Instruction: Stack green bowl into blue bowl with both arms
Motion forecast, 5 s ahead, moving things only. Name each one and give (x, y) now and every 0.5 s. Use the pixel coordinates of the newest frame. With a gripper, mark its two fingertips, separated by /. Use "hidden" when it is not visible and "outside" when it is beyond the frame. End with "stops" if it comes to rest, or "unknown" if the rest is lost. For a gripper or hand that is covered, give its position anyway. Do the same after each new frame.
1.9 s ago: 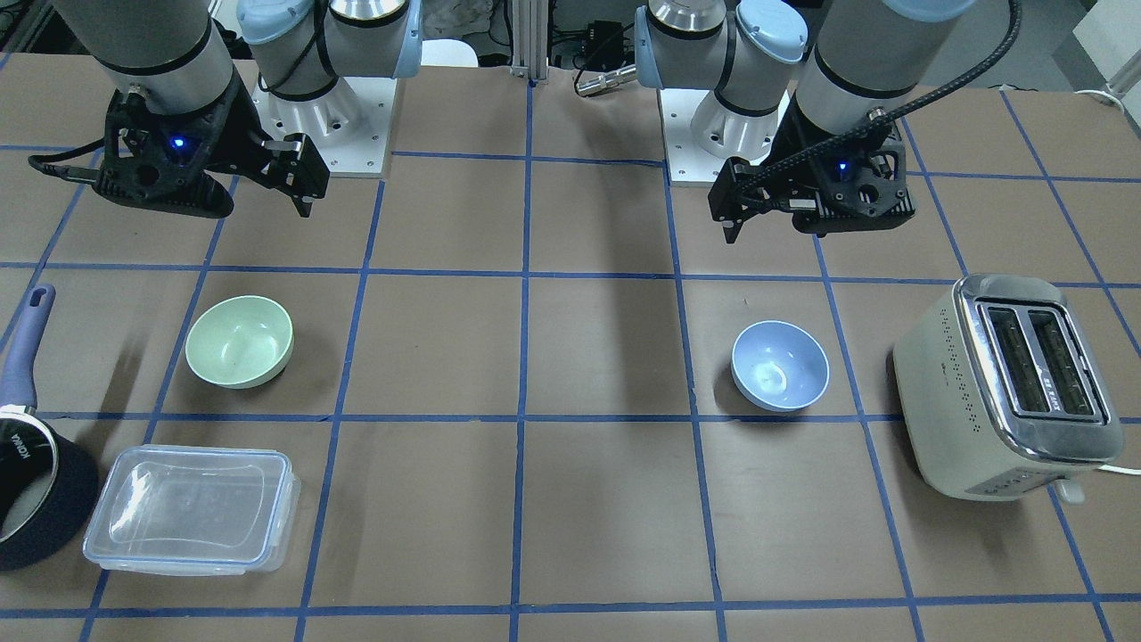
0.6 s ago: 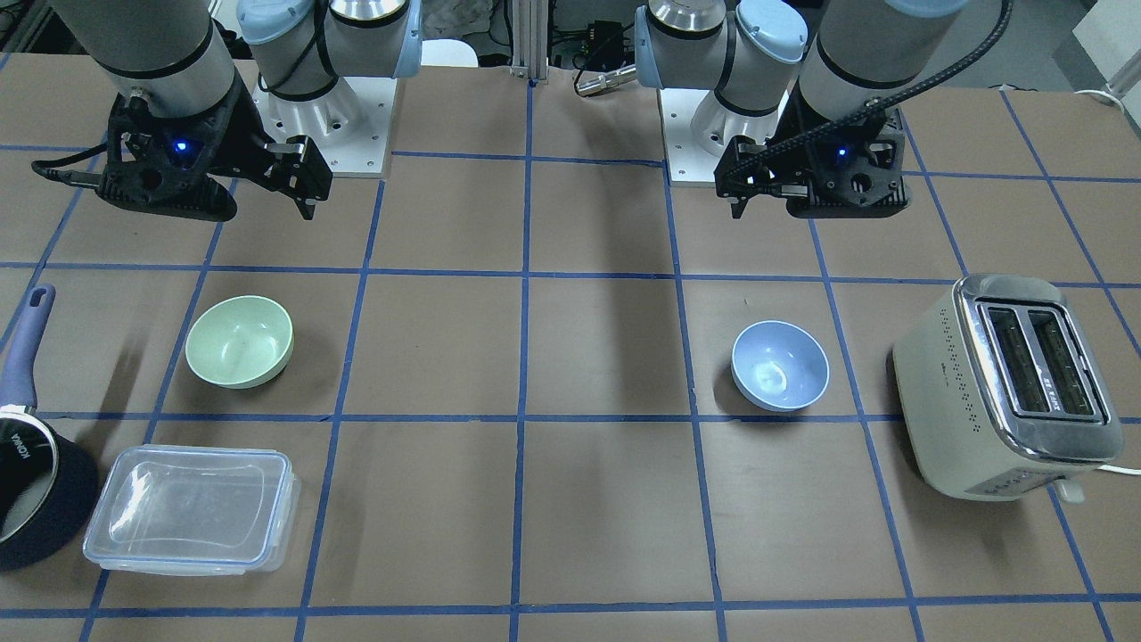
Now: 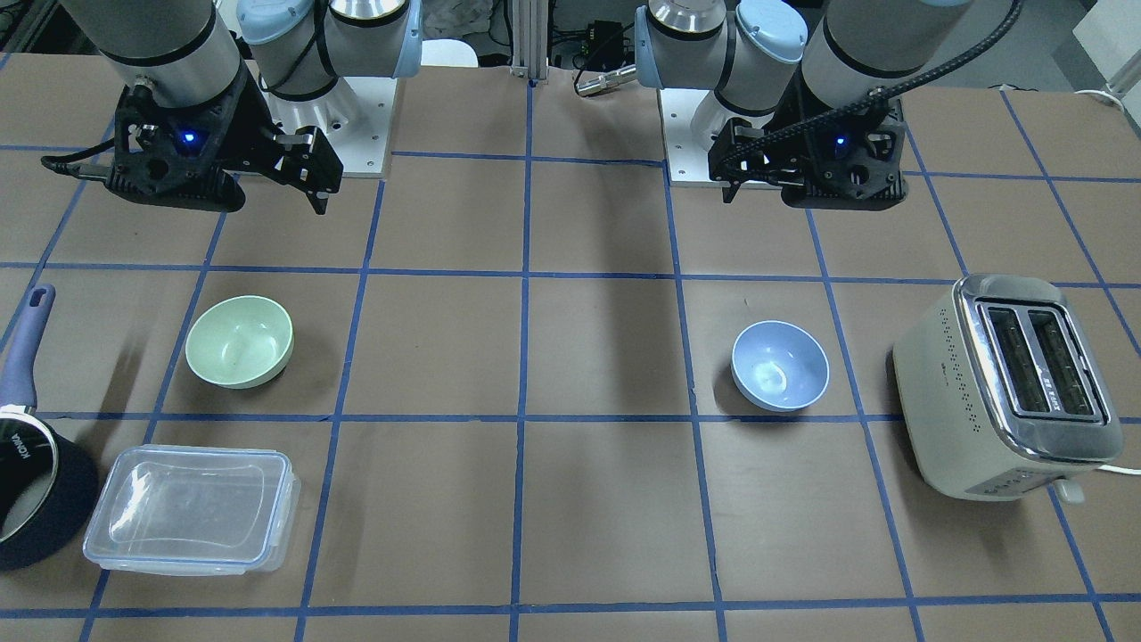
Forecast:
blue bowl: (779, 366) (779, 366) (779, 366) (779, 366) (779, 366) (779, 366) (779, 366) (779, 366) (762, 374) (721, 388) (632, 398)
robot's left gripper: (812, 199)/(729, 198) (800, 220)/(719, 218) (813, 240)/(735, 241) (836, 293)/(766, 300) (848, 315)/(784, 319) (845, 340)/(785, 344) (843, 349)/(786, 354) (831, 367)/(798, 367) (823, 373)/(819, 373) (766, 386)/(762, 387) (624, 391)/(621, 391)

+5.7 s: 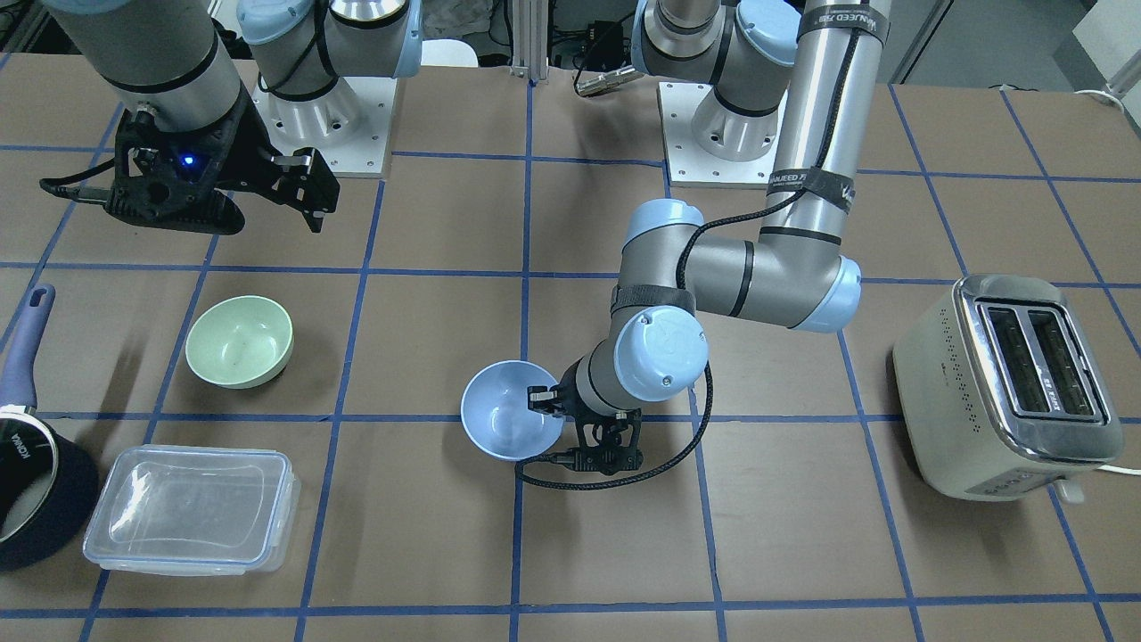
green bowl: (239, 341) (239, 341) (239, 341) (239, 341) (239, 341) (239, 341) (215, 348) (192, 356) (201, 365) (309, 378) (418, 391)
robot's left gripper: (562, 409)/(559, 409) (607, 411)/(565, 411) (721, 369)/(644, 368) (834, 299)/(748, 300) (854, 289)/(767, 291) (850, 291)/(763, 293) (844, 290)/(759, 292) (845, 288)/(760, 290) (849, 286)/(763, 288) (869, 281)/(782, 283) (878, 279)/(791, 282)
robot's right gripper: (316, 225)/(226, 215) (315, 227)/(225, 218) (309, 272)/(221, 262) (319, 341)/(239, 332) (314, 363)/(243, 351) (304, 365)/(240, 353) (273, 360)/(254, 356) (242, 357)/(238, 357) (297, 379)/(293, 378) (435, 406)/(431, 405) (522, 412)/(518, 411)

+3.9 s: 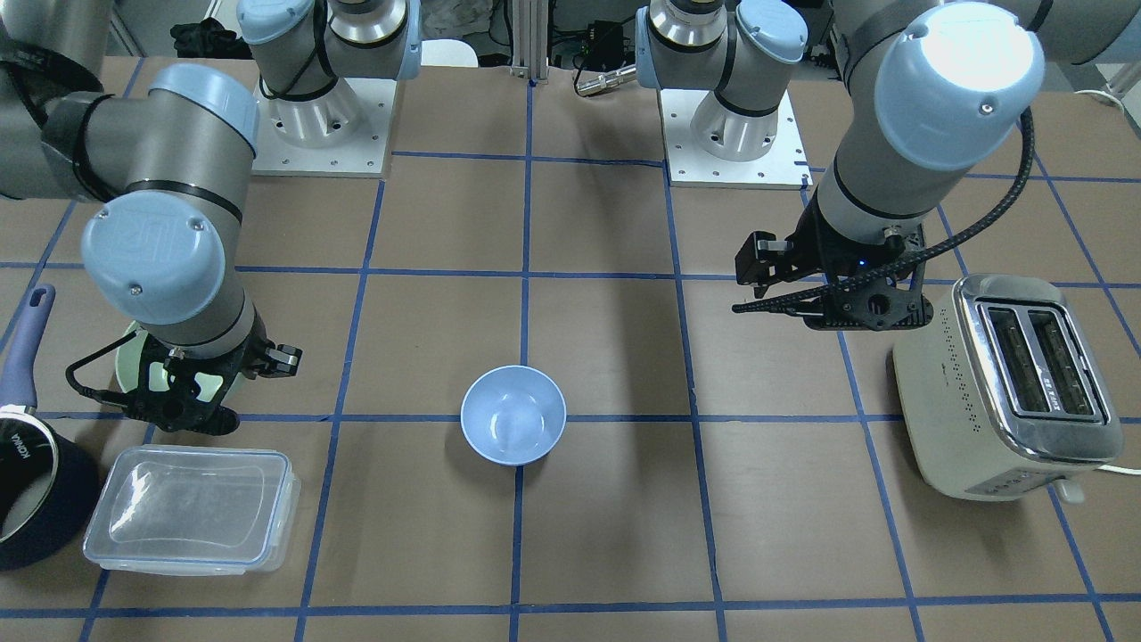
green bowl: (175, 362) (283, 375) (391, 388) (478, 399) (495, 405) (512, 410) stops
robot's left gripper: (848, 287)/(762, 289) (864, 282)/(777, 284) (877, 279)/(790, 282) (878, 278)/(791, 281) (878, 278)/(791, 281) (869, 283)/(783, 287) (815, 301)/(734, 307) (730, 276)/(650, 280) (727, 246)/(649, 237) (770, 225)/(690, 214) (777, 220)/(697, 210)
robot's right gripper: (269, 373)/(266, 373) (402, 401)/(399, 400) (508, 412)/(504, 411) (547, 406)/(544, 405) (553, 405)/(548, 404) (574, 402)/(515, 390) (513, 358)/(434, 347) (422, 295)/(334, 286) (386, 250)/(300, 241) (377, 260)/(290, 249) (363, 235)/(279, 223)

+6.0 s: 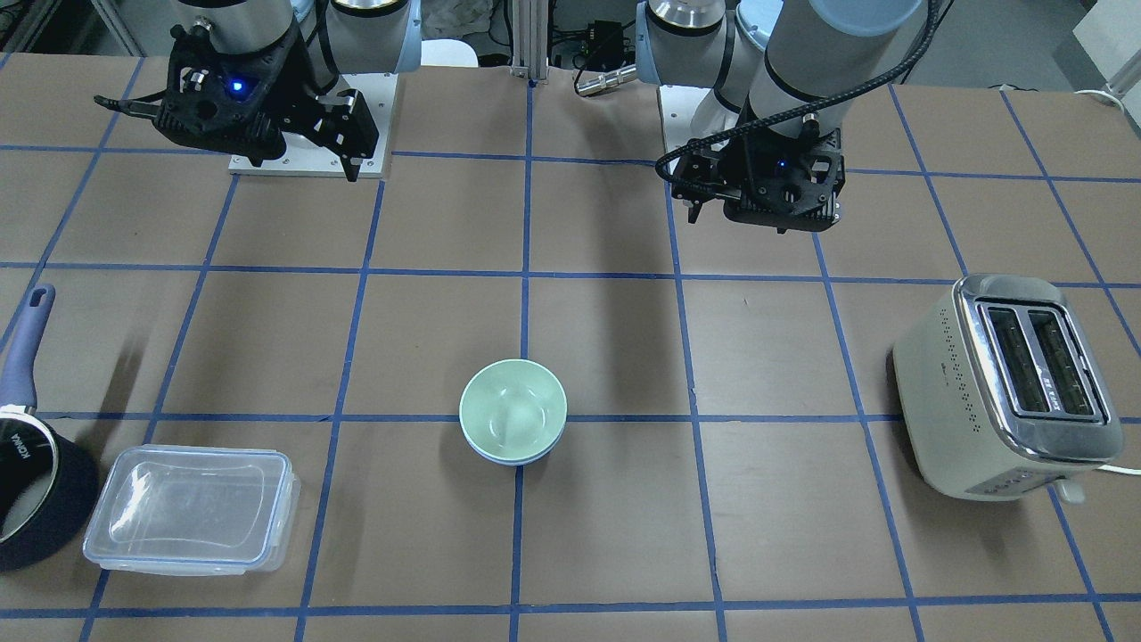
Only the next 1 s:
robot's right gripper: (352, 172)/(265, 158) (351, 191)/(264, 177) (341, 205)/(253, 192)

